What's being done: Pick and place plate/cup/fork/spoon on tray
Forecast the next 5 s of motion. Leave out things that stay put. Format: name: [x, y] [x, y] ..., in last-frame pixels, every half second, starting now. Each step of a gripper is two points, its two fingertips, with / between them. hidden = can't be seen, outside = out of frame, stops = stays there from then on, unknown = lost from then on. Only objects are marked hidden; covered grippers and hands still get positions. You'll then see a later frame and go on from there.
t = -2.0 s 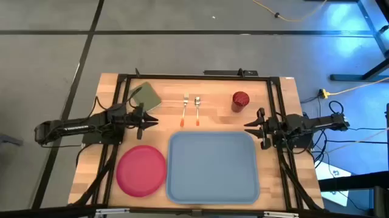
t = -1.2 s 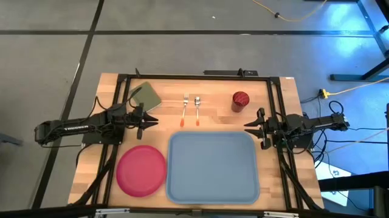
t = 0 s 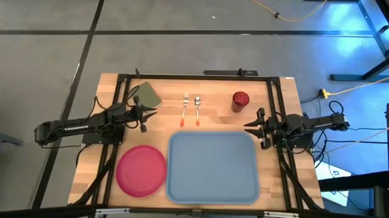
robot's left gripper: [156, 110]/[157, 113] [158, 110]/[158, 112] [153, 97]/[153, 99] [151, 94]/[152, 96] [153, 95]/[154, 97] stops
robot's right gripper: [244, 130]/[244, 126] [253, 116]/[254, 111] [274, 94]/[277, 89] [276, 49]/[281, 48] [260, 45]/[264, 43] [254, 52]/[257, 50] [252, 54]/[255, 52] [251, 66]/[253, 64] [249, 83]/[251, 81] [253, 97]/[255, 95] [245, 92]/[248, 90]

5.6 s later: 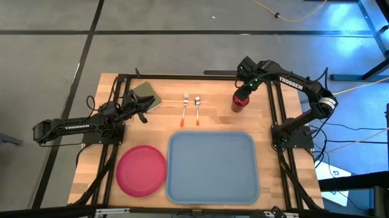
dark red cup: [240, 102] [240, 102] [240, 102] [240, 100] [234, 124] [236, 139] [237, 141] [239, 144] stops
robot's right gripper: [244, 92]/[246, 90] [244, 95]/[246, 93] [243, 100]/[245, 98] [242, 96]/[242, 96] [235, 118]/[235, 118] [237, 133]/[237, 133] [241, 144]/[241, 143] [241, 141]/[242, 140] [245, 138]/[245, 137] [230, 107]/[231, 106] [193, 97]/[194, 95]

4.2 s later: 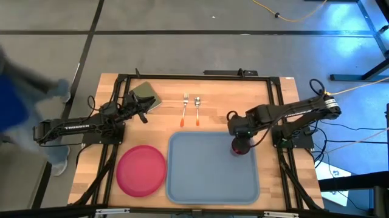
robot's right gripper: [240, 136]/[241, 135] [228, 87]/[229, 86] [189, 101]/[190, 100] [199, 98]/[200, 97] [193, 100]/[194, 100] [196, 103]/[197, 102] [193, 108]/[195, 107] [195, 111]/[197, 110] [199, 111]/[201, 109] stops

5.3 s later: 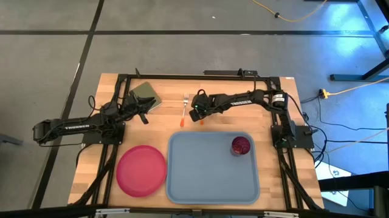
orange-handled spoon: [201, 110] [202, 110] [203, 109] [201, 108] [207, 116] hidden hidden hidden hidden hidden hidden
robot's right gripper: [200, 112]/[202, 111] [201, 112]/[203, 110] [201, 110]/[201, 110] [197, 108]/[197, 108] [205, 121]/[205, 121] [203, 140]/[204, 140] [211, 159]/[211, 159] [224, 180]/[224, 180] [232, 185]/[232, 185] [241, 182]/[241, 182] [243, 180]/[244, 180]

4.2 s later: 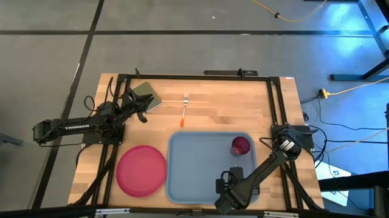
robot's right gripper: [237, 184]/[237, 184] [243, 181]/[243, 181] [242, 180]/[244, 180] [240, 182]/[242, 182] [205, 164]/[207, 163] [197, 111]/[199, 110] [173, 104]/[174, 103] [175, 109]/[177, 108] [177, 110]/[179, 109] [178, 110]/[180, 109] [180, 106]/[182, 105]

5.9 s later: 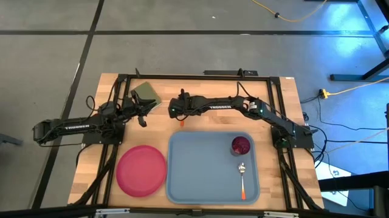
orange-handled fork: [184, 110] [184, 110] [184, 110] [186, 110] [189, 122] [193, 142] [196, 154] hidden [230, 180] stops
robot's right gripper: [181, 109]/[186, 108] [182, 111]/[187, 110] [183, 111]/[187, 110] [186, 110]/[187, 110] [183, 104]/[183, 104] [183, 127]/[183, 126] [202, 165]/[203, 165] [222, 185]/[222, 185] [232, 183]/[233, 183] [232, 182]/[233, 182] [230, 178]/[232, 178]

